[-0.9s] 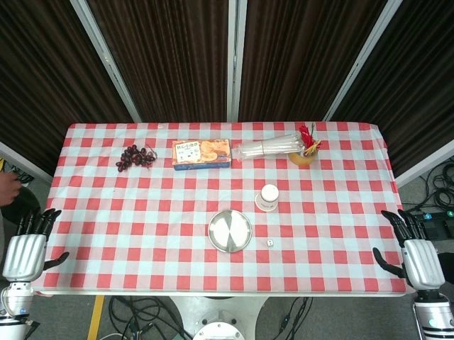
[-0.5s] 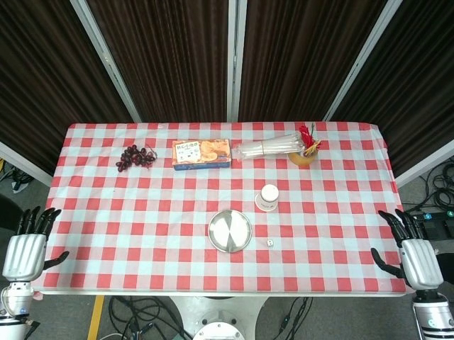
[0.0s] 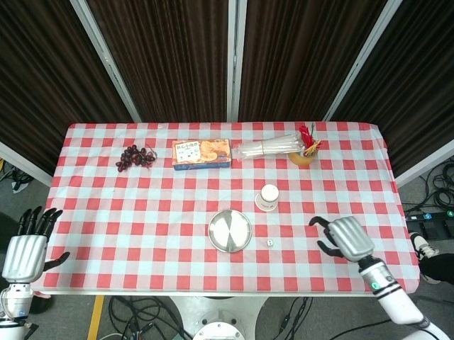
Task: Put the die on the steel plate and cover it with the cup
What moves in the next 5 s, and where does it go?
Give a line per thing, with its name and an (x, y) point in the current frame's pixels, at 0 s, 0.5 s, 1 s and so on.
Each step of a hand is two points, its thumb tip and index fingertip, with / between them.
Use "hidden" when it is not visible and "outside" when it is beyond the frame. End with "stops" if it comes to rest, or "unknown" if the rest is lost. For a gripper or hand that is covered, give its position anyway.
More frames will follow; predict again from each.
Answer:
small white die: (270, 243) (270, 243) (266, 242) (243, 236) (231, 235) (230, 235) (230, 235) (230, 235) hidden hidden hidden
white paper cup: (267, 198) (267, 198) (267, 198) (267, 198) (267, 198) (267, 198) (267, 198) (260, 199) (239, 219) (228, 227) (227, 228)
left robot hand: (70, 253)/(62, 210) (67, 253)/(60, 210) (65, 253)/(58, 211) (64, 254)/(55, 211) (63, 253)/(54, 210) (67, 253)/(58, 210) (66, 253)/(58, 210) (65, 254)/(57, 211) (63, 256)/(54, 213) (61, 257)/(52, 215) (61, 258)/(51, 215)
right robot hand: (318, 242)/(309, 225) (284, 245)/(278, 235) (269, 246)/(264, 239) (245, 240)/(240, 234) (239, 235)/(225, 204) (273, 213)/(271, 175) (274, 206)/(275, 172) (263, 206)/(262, 182) (241, 227)/(235, 206) (231, 234)/(222, 215) (230, 236)/(221, 217)

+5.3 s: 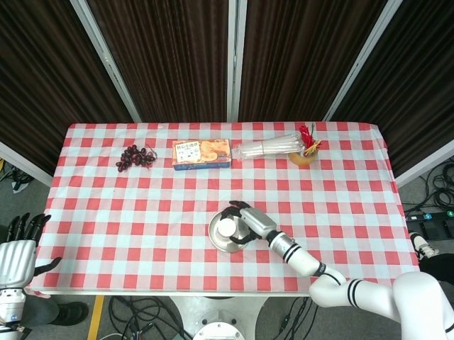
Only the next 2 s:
white paper cup: (226, 229) (225, 233) (229, 220) (242, 206) (255, 200)
right robot hand: (230, 237)/(221, 218) (228, 242)/(219, 222) (233, 227)/(224, 207) (248, 214)/(241, 190) (262, 210)/(257, 174)

